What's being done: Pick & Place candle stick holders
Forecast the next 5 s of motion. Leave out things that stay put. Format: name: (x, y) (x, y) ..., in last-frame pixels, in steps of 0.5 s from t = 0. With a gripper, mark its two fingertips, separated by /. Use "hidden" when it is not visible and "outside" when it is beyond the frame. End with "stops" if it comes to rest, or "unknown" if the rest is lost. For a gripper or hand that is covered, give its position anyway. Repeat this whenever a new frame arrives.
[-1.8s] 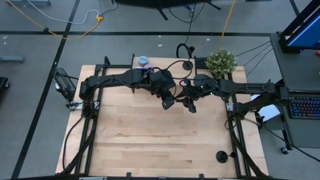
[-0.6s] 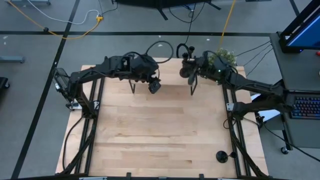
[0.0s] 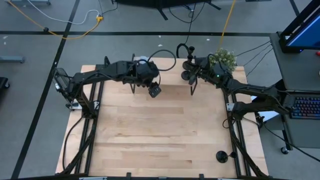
robot's left gripper: (153, 78)/(158, 85) (153, 78)/(158, 85) (153, 79)/(158, 85) (154, 79)/(158, 85) (154, 80)/(159, 87) (159, 86)/(163, 93) (156, 96)/(160, 102) (154, 101)/(158, 107) (154, 110)/(157, 116) (159, 114)/(160, 120) (158, 119)/(158, 126)
robot's right gripper: (186, 63)/(186, 63) (186, 65)/(187, 64) (186, 65)/(187, 64) (186, 65)/(189, 61) (190, 73)/(195, 67) (200, 89)/(201, 84) (215, 103)/(212, 99) (224, 115)/(218, 112) (240, 124)/(232, 121) (239, 132)/(231, 129) (234, 148)/(226, 145)

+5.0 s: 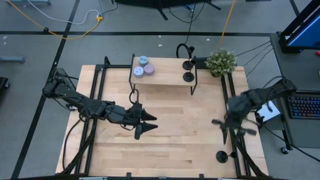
black candlestick holder: (226, 156) (226, 156) (226, 156) (226, 156) (226, 156) (209, 150) (192, 143) (182, 133) (173, 126) (168, 125) (166, 123)
robot's left gripper: (158, 119)/(158, 126) (155, 127)/(155, 135) (155, 127)/(155, 135) (155, 126)/(155, 134) (155, 126)/(155, 134) (159, 120)/(159, 128) (173, 120)/(172, 128) (182, 114)/(181, 123) (179, 113)/(180, 121) (178, 116)/(178, 124) (175, 114)/(177, 121)
robot's right gripper: (234, 148)/(226, 145) (247, 158)/(241, 154) (239, 155)/(234, 151) (236, 155)/(231, 151) (232, 155)/(228, 151) (223, 152)/(222, 152) (205, 137)/(205, 137) (188, 123)/(188, 123) (185, 117)/(185, 117) (178, 117)/(177, 117) (177, 117)/(177, 117)

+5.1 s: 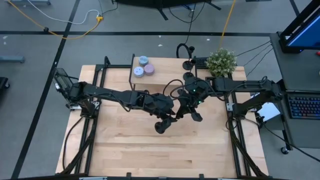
black candlestick holder: (167, 123) (170, 125) (171, 125) (169, 124) (167, 123) (168, 123) (169, 123) (171, 111) (173, 91) (176, 62) (178, 64)
robot's left gripper: (176, 114)/(177, 120) (176, 117)/(176, 117) (174, 117)/(175, 119) (175, 115)/(176, 121) (177, 121)/(178, 126) (177, 116)/(178, 121) (178, 119)/(178, 119) (173, 116)/(173, 116) (178, 89)/(178, 89) (178, 57)/(179, 57) (181, 57)/(181, 57)
robot's right gripper: (177, 117)/(177, 117) (179, 117)/(179, 117) (180, 118)/(180, 118) (179, 118)/(179, 118) (177, 115)/(177, 115) (179, 115)/(179, 115) (179, 116)/(179, 116) (182, 112)/(180, 107) (197, 101)/(196, 96) (206, 98)/(206, 98) (207, 97)/(207, 97)

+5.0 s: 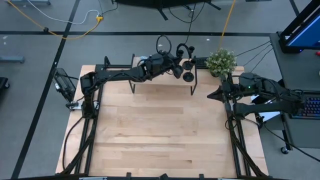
robot's left gripper: (181, 57)/(181, 57) (182, 58)/(182, 58) (181, 57)/(181, 57) (181, 58)/(181, 58) (181, 58)/(182, 58) (180, 59)/(181, 61) (178, 58)/(183, 62) (171, 58)/(177, 65) (149, 69)/(155, 77) (149, 97)/(152, 107) (129, 102)/(130, 111)
robot's right gripper: (207, 97)/(207, 97) (207, 95)/(207, 95) (206, 93)/(206, 93) (206, 93)/(206, 93) (204, 94)/(204, 94) (204, 94)/(204, 94) (204, 94)/(204, 94) (204, 94)/(204, 94) (209, 96)/(209, 96) (209, 98)/(209, 98) (216, 99)/(216, 99)

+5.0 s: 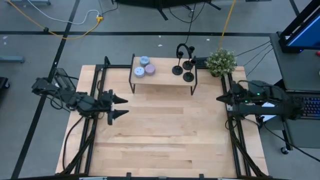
robot's left gripper: (129, 102)/(130, 111) (128, 104)/(128, 113) (122, 94)/(123, 103) (127, 94)/(128, 103) (123, 97)/(123, 106) stops
robot's right gripper: (216, 99)/(216, 99) (215, 101)/(215, 101) (215, 99)/(215, 99) (209, 101)/(209, 101) (206, 101)/(206, 101) (203, 97)/(203, 97) stops

